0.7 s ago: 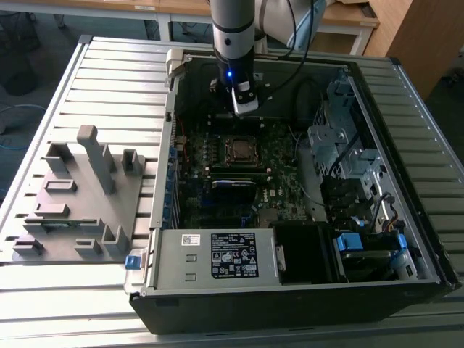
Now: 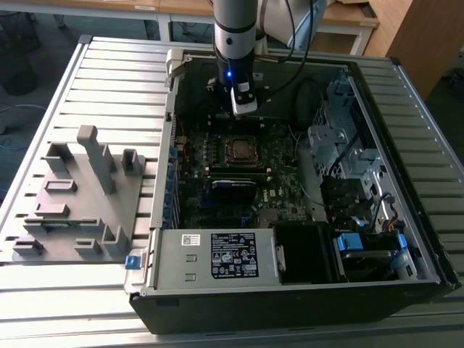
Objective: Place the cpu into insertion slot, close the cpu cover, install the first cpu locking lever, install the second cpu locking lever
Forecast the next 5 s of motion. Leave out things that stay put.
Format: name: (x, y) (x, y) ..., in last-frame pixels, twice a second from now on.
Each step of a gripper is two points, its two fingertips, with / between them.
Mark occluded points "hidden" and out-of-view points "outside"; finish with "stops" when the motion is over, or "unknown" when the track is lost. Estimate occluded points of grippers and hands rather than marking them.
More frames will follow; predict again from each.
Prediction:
metal cpu locking lever: (229, 130) (230, 130) (232, 130) (233, 130) (234, 131) (235, 131) (236, 132) (237, 133) (237, 134) stops
robot gripper: (228, 128)/(231, 128) (230, 128)/(234, 128) (233, 129)/(236, 129) (235, 129)/(238, 129) (236, 130)/(240, 130) (238, 130)/(242, 130) (239, 132)/(242, 132) (239, 134)/(242, 134) (239, 136)/(242, 136) (239, 139)/(243, 139) (240, 141)/(243, 141)

